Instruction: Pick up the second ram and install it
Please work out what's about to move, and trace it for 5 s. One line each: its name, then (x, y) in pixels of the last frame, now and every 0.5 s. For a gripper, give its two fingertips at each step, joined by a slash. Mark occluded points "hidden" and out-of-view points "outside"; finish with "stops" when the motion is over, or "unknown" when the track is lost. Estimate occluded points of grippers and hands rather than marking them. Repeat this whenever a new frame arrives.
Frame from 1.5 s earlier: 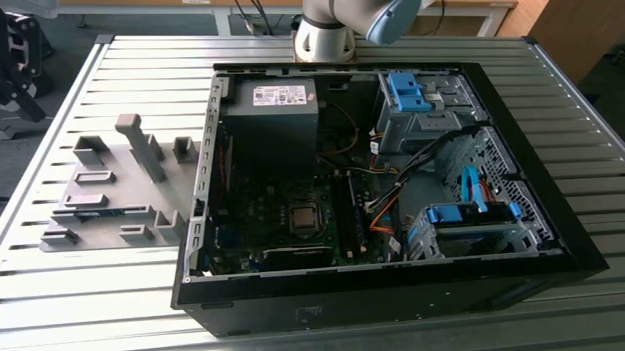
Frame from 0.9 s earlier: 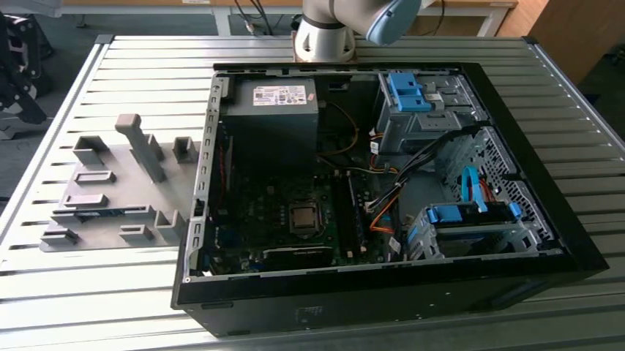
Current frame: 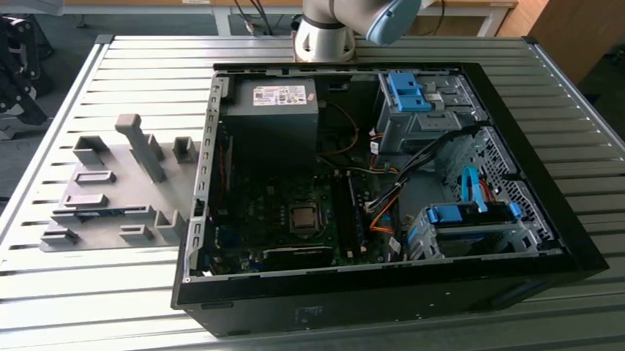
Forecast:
black two-finger gripper: (37, 125)/(46, 117) (38, 127)/(47, 117) (38, 128)/(48, 116) (40, 132)/(49, 118) (41, 135)/(51, 121) (41, 138)/(53, 123) (42, 140)/(54, 123) (42, 140)/(55, 123) stops

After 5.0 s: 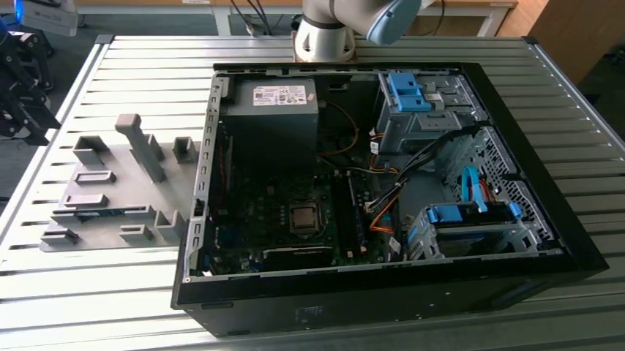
black two-finger gripper: (45, 144)/(59, 126) (46, 145)/(59, 127) (47, 146)/(60, 128) (47, 147)/(60, 129) (48, 147)/(61, 130) (49, 148)/(61, 130) (50, 150)/(62, 131) (51, 152)/(63, 134) (52, 154)/(64, 136) stops

